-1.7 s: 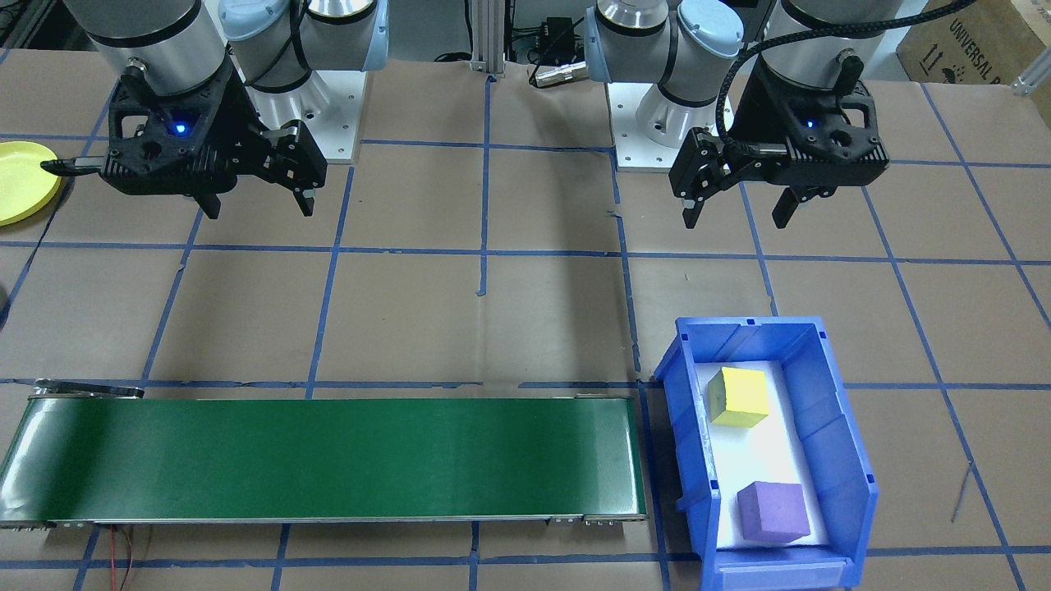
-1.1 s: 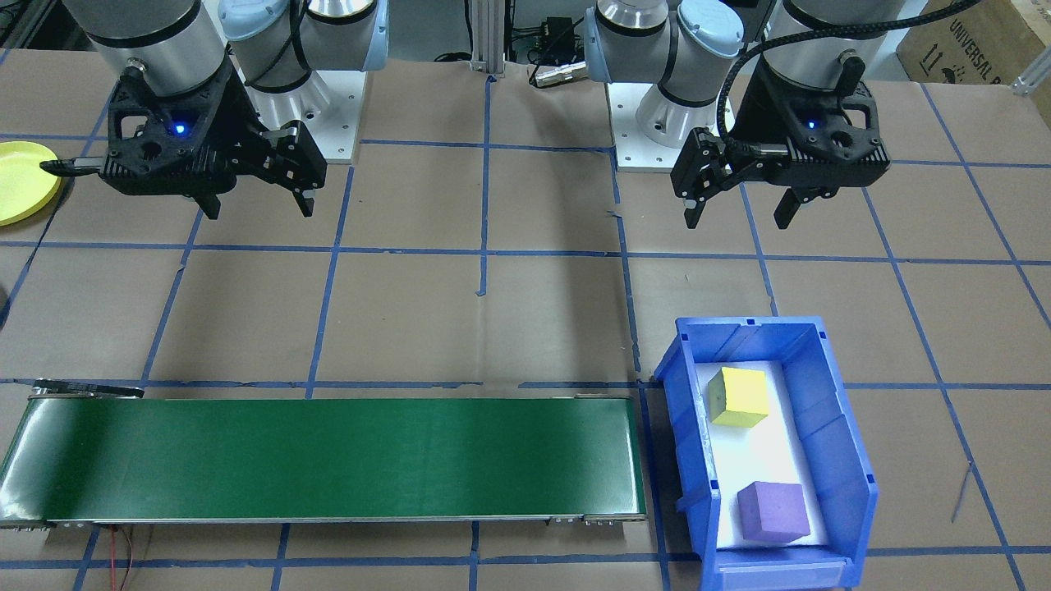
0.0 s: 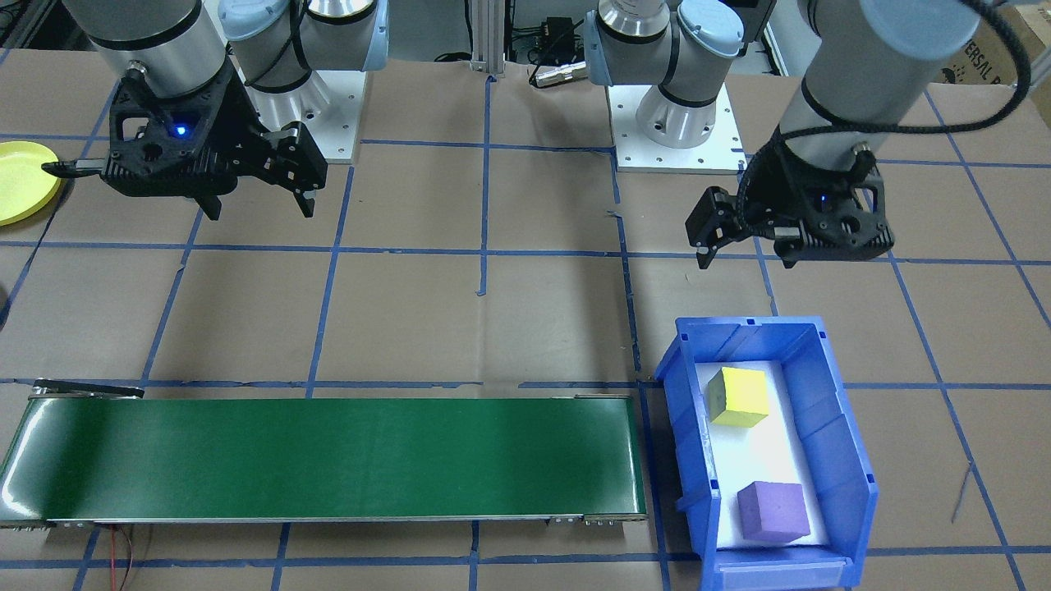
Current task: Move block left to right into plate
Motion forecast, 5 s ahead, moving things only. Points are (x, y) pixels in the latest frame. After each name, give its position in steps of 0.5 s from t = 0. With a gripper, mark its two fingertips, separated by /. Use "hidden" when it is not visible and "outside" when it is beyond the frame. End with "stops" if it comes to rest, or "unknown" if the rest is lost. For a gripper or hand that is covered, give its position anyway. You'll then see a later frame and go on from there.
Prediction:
purple block: (772, 511) (772, 511) (771, 511) (770, 513) (769, 515) (768, 494) (768, 454) (764, 416) (700, 421) (635, 427) (571, 433)
right gripper: (703, 268)/(788, 266) (724, 357)/(798, 361) (737, 428)/(805, 437) (735, 462)/(805, 471) (733, 495)/(805, 506) (733, 489)/(804, 500) (733, 450)/(804, 459) (731, 412)/(800, 421) (669, 418)/(734, 427) (606, 424)/(667, 433) (543, 430)/(601, 440)

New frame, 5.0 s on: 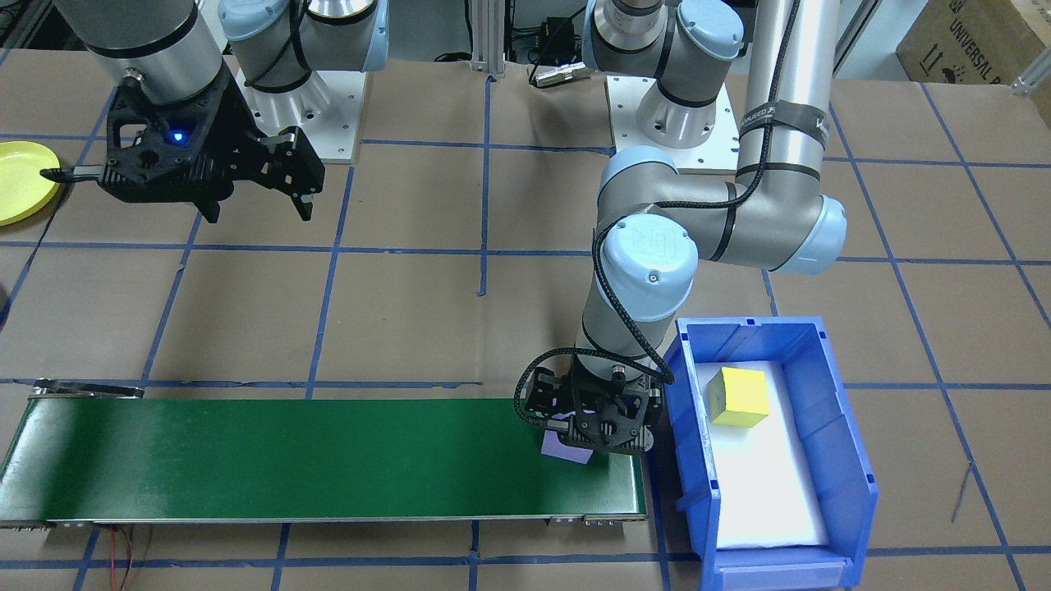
purple block: (570, 433) (544, 432) (517, 431) (491, 430) (465, 431) (440, 432) (413, 432) (386, 432) (359, 432) (333, 432) (307, 433)
yellow block: (737, 396) (737, 396) (737, 396) (737, 396) (737, 396) (740, 396) (750, 398) (725, 396) (677, 392) (639, 401) (608, 417)
left gripper: (212, 223)/(307, 220) (195, 225)/(290, 223) (179, 226)/(274, 226) (162, 228)/(257, 230) (71, 235)/(151, 235) (4, 266)/(68, 265) (19, 364)/(66, 361) (38, 411)/(84, 407) (61, 423)/(115, 422) (70, 429)/(127, 428) (72, 432)/(128, 431)
right gripper: (542, 430)/(599, 440) (603, 409)/(663, 420) (664, 387)/(727, 399) (725, 366)/(791, 379) (719, 381)/(782, 392) (713, 395)/(774, 405) (721, 398)/(782, 408) (695, 395)/(756, 405) (646, 390)/(707, 399) (609, 398)/(669, 408) (578, 414)/(638, 424)

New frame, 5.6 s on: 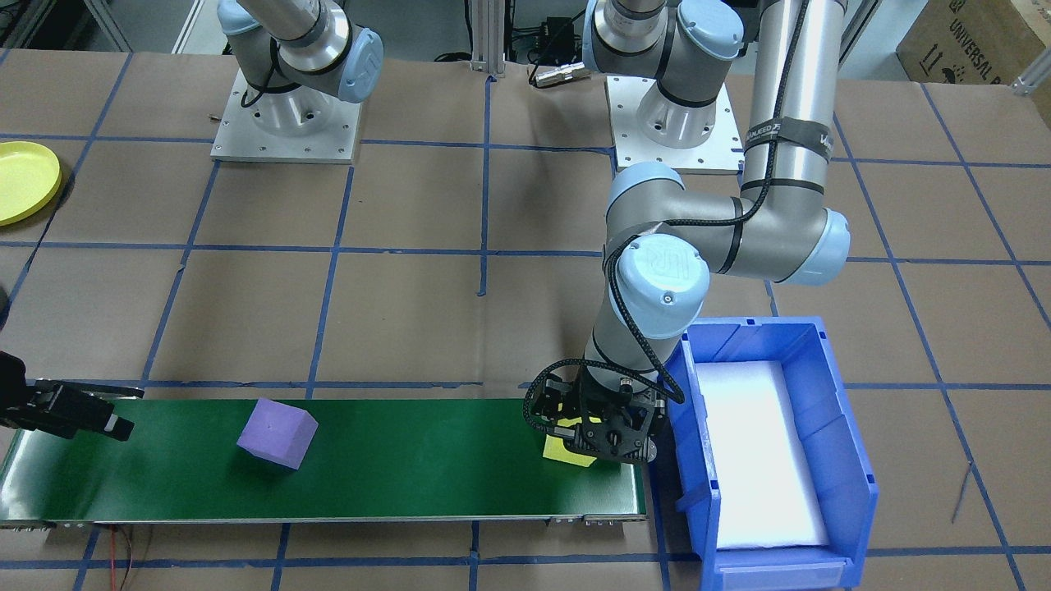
purple block: (278, 433) (250, 433) (222, 433) (195, 433) (171, 433) (147, 432) (123, 432) hidden hidden hidden hidden
yellow block: (571, 435) (545, 433) (519, 432) (493, 432) (468, 432) (444, 433) (420, 433) (394, 433) (368, 433) (342, 433) (316, 433)
right gripper: (544, 432)/(603, 442) (561, 319)/(636, 332) (579, 210)/(667, 226) (592, 168)/(681, 185) (602, 166)/(692, 182) (613, 166)/(702, 181) (623, 166)/(713, 181) stops

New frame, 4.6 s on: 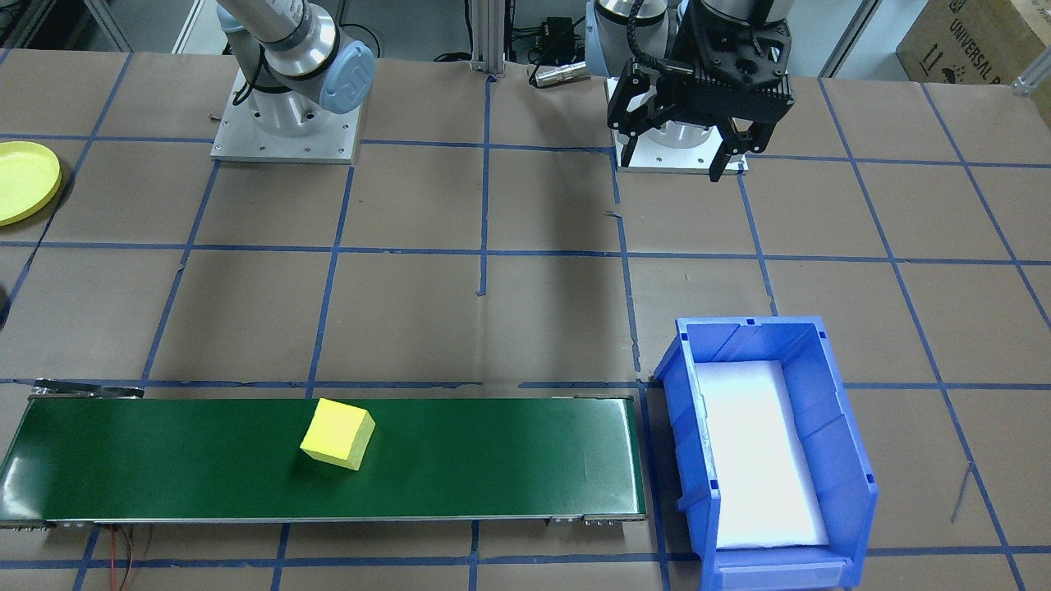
yellow block: (337, 433) (311, 433) (286, 433) (259, 433) (232, 433) (204, 433) (178, 433) (154, 433) (129, 433) (105, 433) (87, 433)
left gripper: outside outside outside outside outside outside (59, 433)/(109, 438) (80, 439)/(128, 446) (81, 436)/(130, 445) (76, 432)/(125, 441) (72, 428)/(121, 438)

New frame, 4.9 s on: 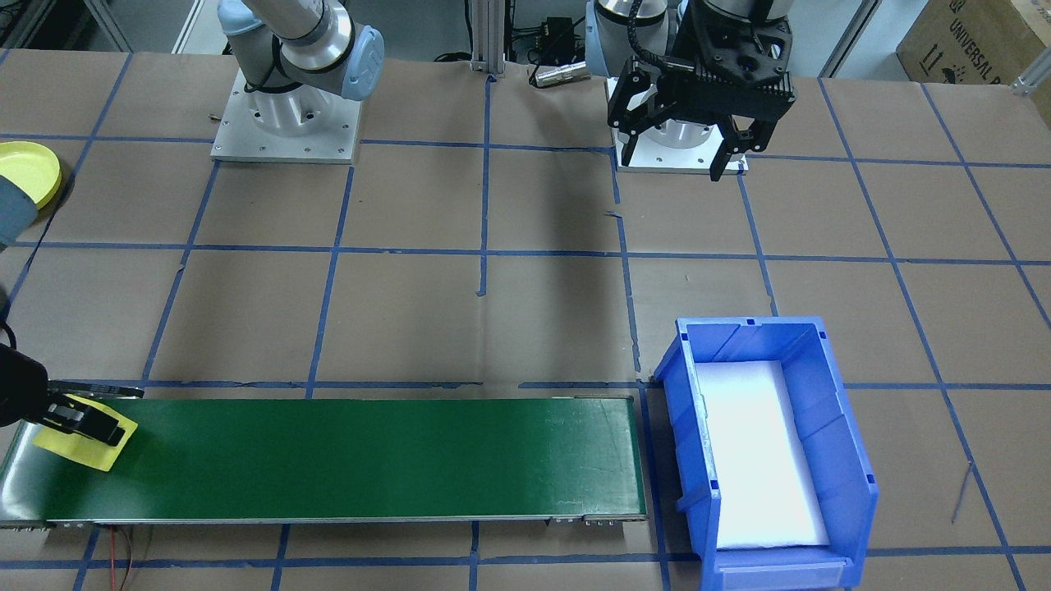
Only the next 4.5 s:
yellow block: (87, 433) hidden hidden hidden hidden (2, 169) (11, 174) stops
left gripper: (72, 428)/(121, 438) outside outside outside outside outside outside outside outside (205, 231)/(302, 231)
right gripper: (624, 166)/(714, 181) (624, 166)/(714, 181) (624, 166)/(714, 181) (635, 168)/(724, 178) (650, 170)/(738, 174) (663, 173)/(750, 172) (672, 177)/(759, 176) (681, 184)/(768, 183) (689, 199)/(777, 196) (698, 214)/(787, 209)

